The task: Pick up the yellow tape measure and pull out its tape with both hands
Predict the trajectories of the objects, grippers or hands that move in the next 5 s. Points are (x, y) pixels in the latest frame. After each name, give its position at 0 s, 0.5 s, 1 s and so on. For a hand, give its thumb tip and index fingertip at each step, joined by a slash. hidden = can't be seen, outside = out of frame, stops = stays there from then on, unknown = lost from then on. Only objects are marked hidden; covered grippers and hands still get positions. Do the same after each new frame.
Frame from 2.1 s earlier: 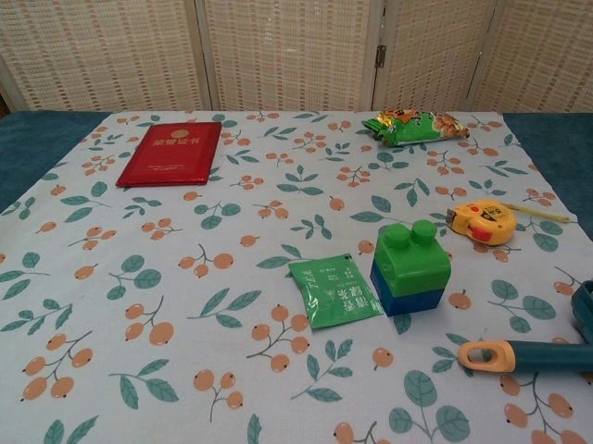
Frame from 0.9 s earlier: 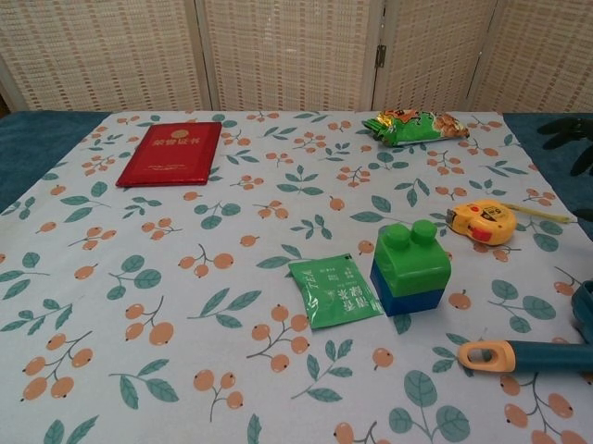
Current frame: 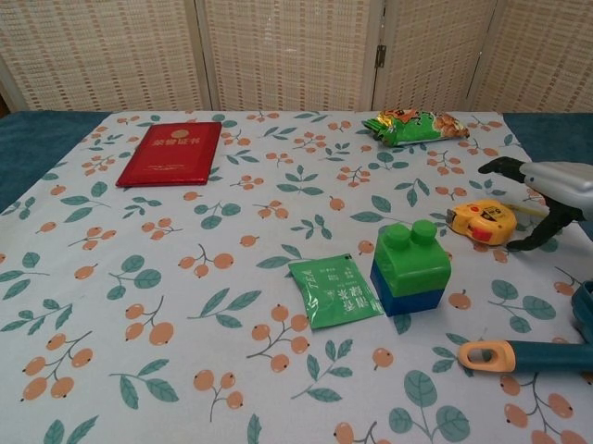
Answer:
yellow tape measure: (483, 222) (456, 201) (446, 182) (442, 175) (438, 173) (438, 173) (438, 181) (432, 194) (428, 200) (427, 201) (418, 196)
right robot hand: (508, 246)/(480, 170) (478, 215)/(459, 138) (466, 173)/(457, 99) (461, 160)/(450, 88) (461, 185)/(440, 124) (449, 175)/(428, 139) (436, 189)/(412, 155) (454, 204)/(421, 158) (453, 212)/(420, 165) (434, 215)/(407, 180) (420, 213)/(400, 179)

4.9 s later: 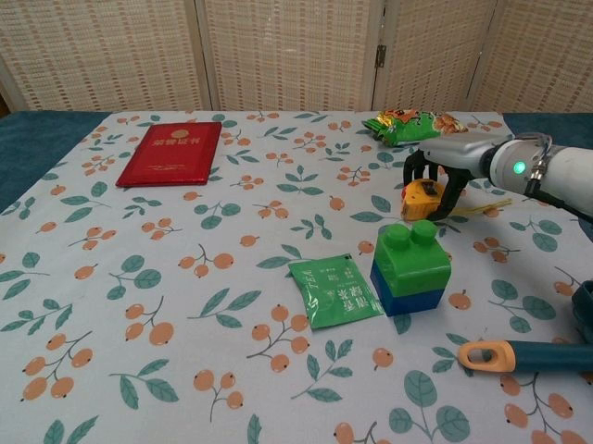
yellow tape measure: (425, 201) (390, 176) (325, 137) (277, 121) (247, 122) (232, 126) (229, 132) (236, 132) (241, 130) (248, 129) (285, 135)
left robot hand: outside outside (154, 78)/(171, 0) (176, 94)/(195, 4) (204, 110)/(223, 12) (220, 114)/(239, 16) (226, 116)/(244, 22) (220, 107)/(237, 32) (216, 96)/(232, 73) (210, 93)/(214, 85) (177, 73)/(182, 64)
right robot hand: (427, 217)/(407, 185) (389, 194)/(374, 156) (319, 154)/(317, 112) (268, 137)/(273, 93) (238, 139)/(244, 94) (221, 142)/(227, 95) (218, 147)/(223, 100) (227, 149)/(232, 102) (233, 147)/(237, 101) (241, 146)/(244, 101) (279, 153)/(279, 108)

